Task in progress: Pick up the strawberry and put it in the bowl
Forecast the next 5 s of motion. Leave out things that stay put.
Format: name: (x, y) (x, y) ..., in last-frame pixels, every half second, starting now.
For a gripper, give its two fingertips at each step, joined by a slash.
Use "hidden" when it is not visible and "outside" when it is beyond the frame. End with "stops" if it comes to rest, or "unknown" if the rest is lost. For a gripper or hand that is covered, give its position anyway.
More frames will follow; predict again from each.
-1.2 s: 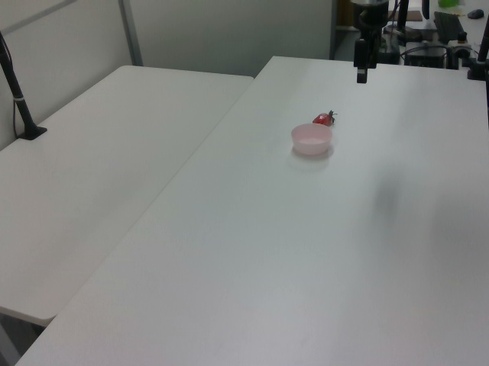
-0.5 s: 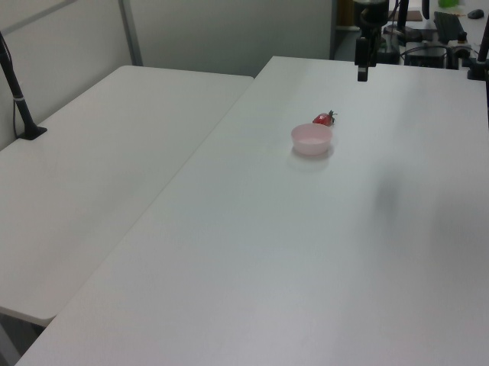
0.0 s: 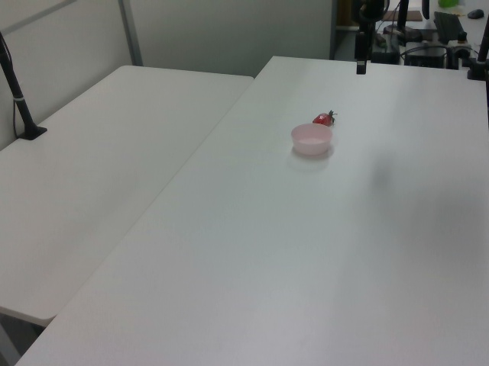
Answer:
red strawberry: (324, 120) (324, 120) (324, 120) (324, 120) (324, 120) (326, 120) (325, 120) (325, 120) (325, 120) (322, 110) (316, 92)
gripper: (367, 61)/(362, 75) (354, 62)/(347, 75) (343, 80)/(336, 95) (330, 108)/(324, 124) (327, 114)/(322, 127) (322, 118)/(319, 128) (319, 111)/(315, 119) (325, 114)/(320, 127) (325, 121)/(322, 128) (324, 116)/(321, 123) (318, 87)/(315, 94)

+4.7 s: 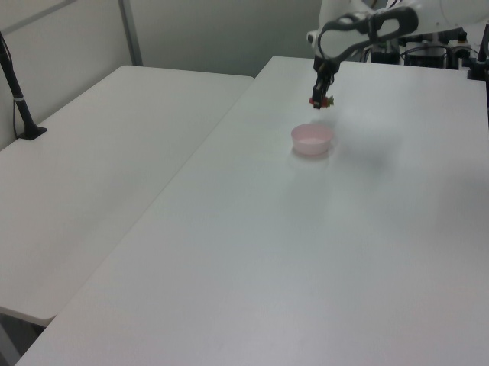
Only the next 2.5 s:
red strawberry: (321, 102) (312, 84) (311, 111) (309, 135) (309, 143) (309, 143)
gripper: (321, 102)/(317, 109) (312, 84)/(308, 91) (308, 109)/(305, 116) (315, 114)/(311, 129) (329, 89)/(320, 104) (367, 55)/(360, 68)

